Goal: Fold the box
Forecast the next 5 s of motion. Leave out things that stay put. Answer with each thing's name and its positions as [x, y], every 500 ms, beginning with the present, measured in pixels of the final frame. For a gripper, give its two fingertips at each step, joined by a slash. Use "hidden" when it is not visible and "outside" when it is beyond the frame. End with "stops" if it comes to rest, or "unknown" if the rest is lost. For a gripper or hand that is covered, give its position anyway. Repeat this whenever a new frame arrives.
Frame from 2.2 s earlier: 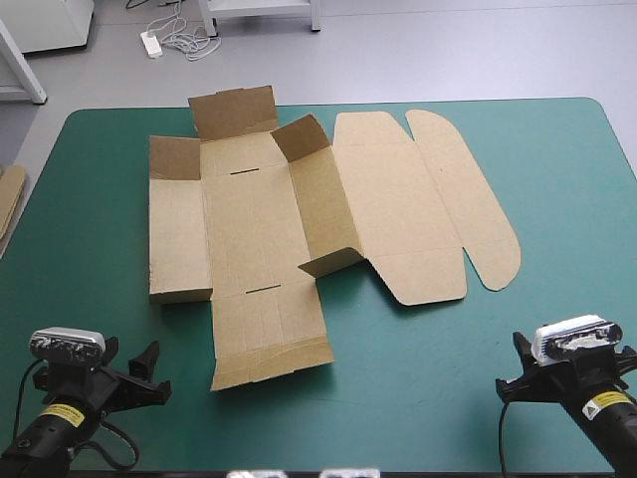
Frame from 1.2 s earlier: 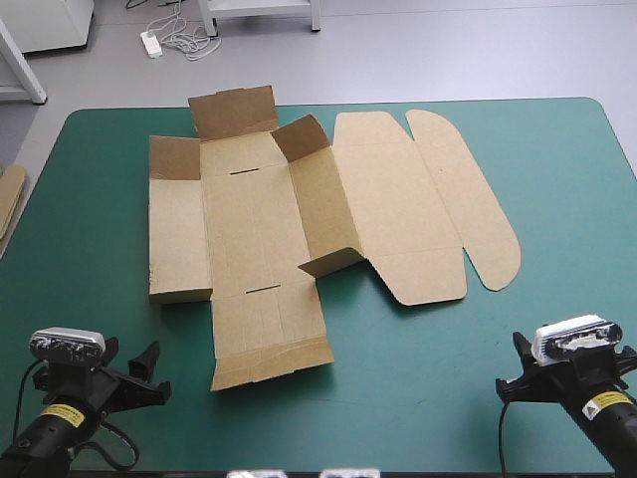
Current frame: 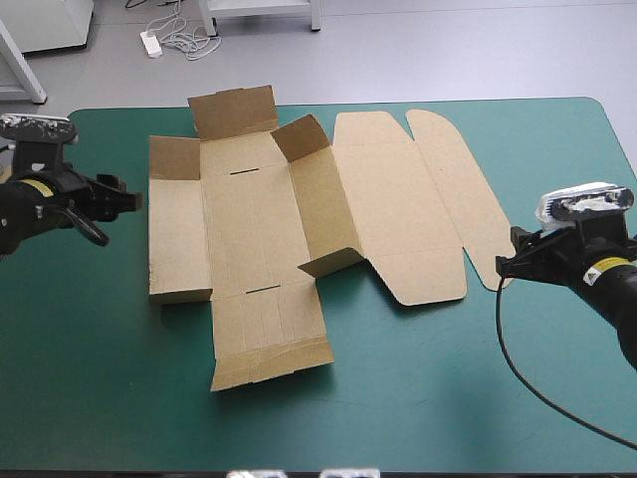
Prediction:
brown cardboard box: [322, 224] [322, 224] [322, 225] [322, 225] [322, 226] [329, 255] [314, 287] [333, 290] [347, 285] [362, 296] [359, 298]
left gripper: [102, 178]/[122, 184] [96, 214]/[117, 226] [113, 225]/[130, 239] [141, 224]/[152, 240] [168, 224]/[174, 240] [196, 205]/[201, 210] [235, 157]/[238, 161] [277, 151]/[278, 156] [304, 144]/[304, 149] [334, 167]/[334, 171] [336, 177]/[336, 182]
right gripper: [514, 229]/[527, 231] [506, 221]/[519, 222] [503, 221]/[516, 222] [503, 225]/[515, 226] [503, 230]/[515, 230] [503, 231]/[515, 231] [505, 232]/[517, 232] [515, 236]/[526, 236] [528, 227]/[539, 227] [536, 181]/[546, 183] [531, 121]/[540, 126]

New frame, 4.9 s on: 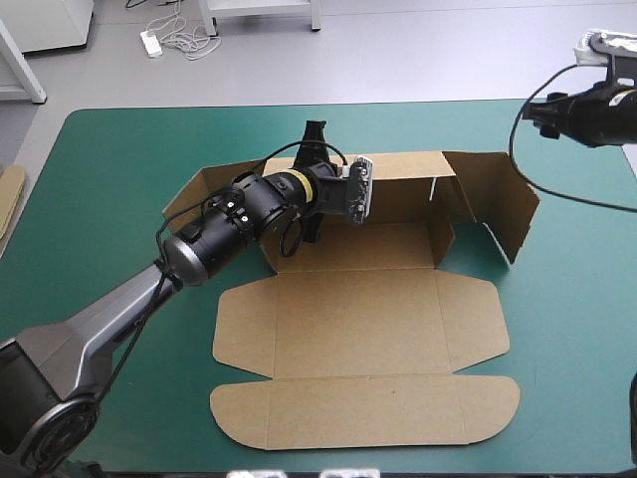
right gripper: [541, 128]/[549, 132] [514, 111]/[524, 115] [503, 115]/[512, 120] [486, 136]/[494, 140] [474, 161]/[480, 165] [468, 193]/[473, 198] [458, 219]/[462, 225] [498, 189]/[502, 196] [540, 135]/[549, 141] [502, 122]/[511, 128] [480, 151]/[487, 155]

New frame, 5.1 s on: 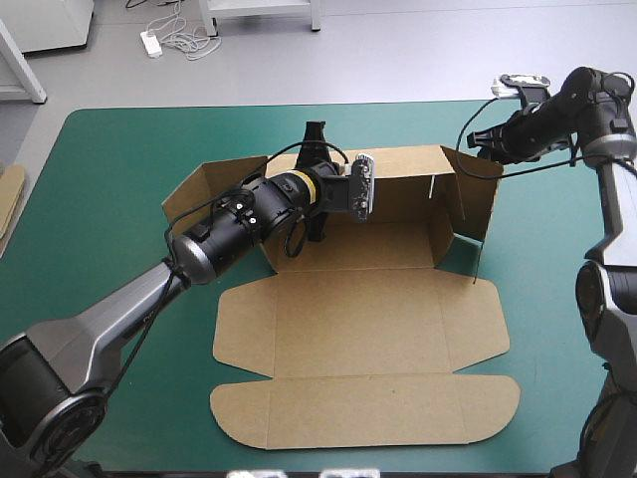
left gripper: [337, 177]/[337, 182] [337, 177]/[337, 182] [337, 177]/[337, 182] [337, 177]/[337, 182] [338, 177]/[338, 182] [339, 177]/[339, 183] [340, 178]/[340, 184] [341, 180]/[341, 186] [342, 180]/[343, 192] [341, 176]/[343, 201] [343, 174]/[346, 212]
right gripper: [479, 154]/[485, 158] [467, 184]/[473, 189] [459, 219]/[462, 225] [446, 223]/[448, 229] [431, 220]/[433, 225] [421, 212]/[423, 217] [415, 200]/[417, 205] [414, 189]/[416, 195] [415, 190]/[419, 195] [426, 190]/[434, 191] [433, 189]/[447, 188]

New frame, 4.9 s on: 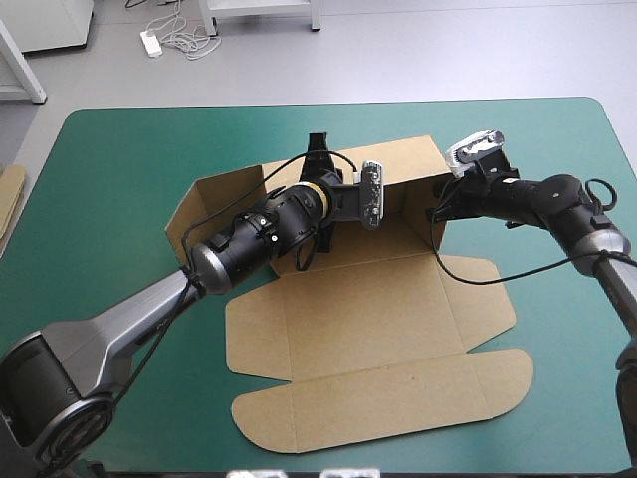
brown cardboard box: [355, 293] [374, 307] [374, 307] [378, 310] [379, 311] [382, 302] [397, 312] [399, 311] stops
left gripper: [340, 172]/[343, 208] [354, 184]/[356, 230] [370, 219]/[373, 282] [214, 164]/[221, 195] [71, 133]/[80, 149] [67, 168]/[79, 189] [76, 169]/[88, 189] [91, 168]/[106, 188] [87, 163]/[99, 182] [81, 162]/[94, 182] [80, 161]/[93, 182]
right gripper: [434, 189]/[447, 188] [430, 190]/[445, 188] [432, 190]/[445, 188] [439, 190]/[450, 187] [445, 189]/[455, 186] [459, 179]/[470, 177] [462, 177]/[474, 176] [460, 156]/[474, 157] [498, 155]/[512, 154] [490, 202]/[504, 205] [464, 220]/[478, 225]

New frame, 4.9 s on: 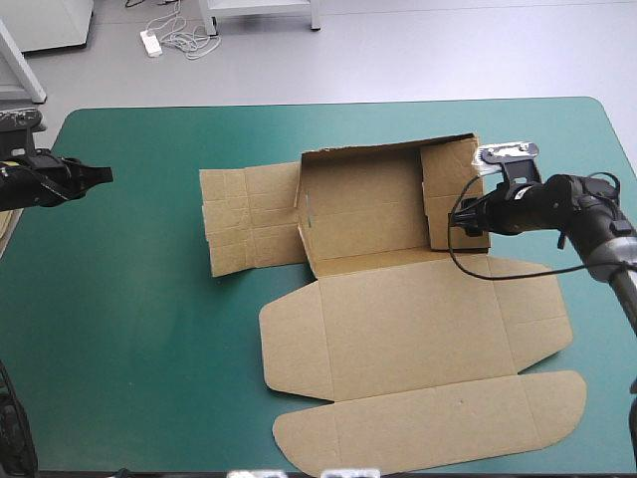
brown cardboard box: [399, 310] [396, 298] [394, 286] [393, 282] [392, 278] [392, 278] [392, 278] [392, 278] [392, 278] [385, 233] [372, 209]
left gripper: [80, 161]/[93, 182] [80, 161]/[93, 182] [81, 163]/[94, 184] [81, 165]/[94, 185] [82, 166]/[96, 186] [100, 167]/[117, 184] [107, 169]/[128, 184] [105, 173]/[126, 188] [105, 174]/[126, 189] [93, 189]/[111, 202] [151, 195]/[157, 207]
right gripper: [465, 226]/[479, 232] [460, 195]/[477, 197] [463, 191]/[477, 191] [461, 174]/[476, 174] [461, 158]/[477, 158] [482, 183]/[497, 183] [474, 188]/[490, 187] [448, 190]/[474, 187] [447, 189]/[468, 186] [464, 143]/[477, 142] [481, 107]/[493, 107]

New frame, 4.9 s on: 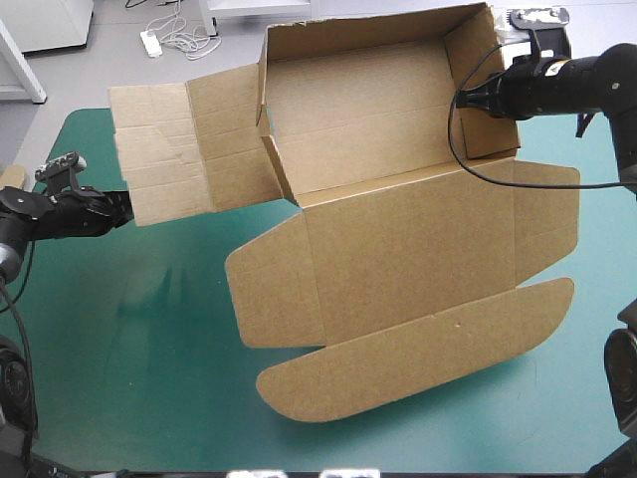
brown cardboard box: [368, 207] [388, 218] [405, 223] [410, 219] [405, 216] [395, 220] [383, 226] [386, 239] [379, 241] [374, 246] [368, 253]
left gripper: [138, 198]/[145, 210] [205, 183]/[208, 192] [257, 158]/[259, 164] [280, 128]/[281, 134] [292, 127]/[293, 134] [298, 132]/[299, 140] [289, 118]/[290, 127] [277, 134]/[292, 136] [263, 148]/[290, 149] [261, 155]/[285, 157] [260, 163]/[278, 164]
right gripper: [482, 106]/[494, 106] [478, 115]/[490, 114] [477, 120]/[489, 119] [477, 119]/[489, 118] [475, 122]/[487, 121] [468, 129]/[480, 128] [455, 136]/[467, 135] [452, 145]/[464, 144] [446, 148]/[458, 147] [443, 155]/[455, 154] [436, 164]/[448, 163]

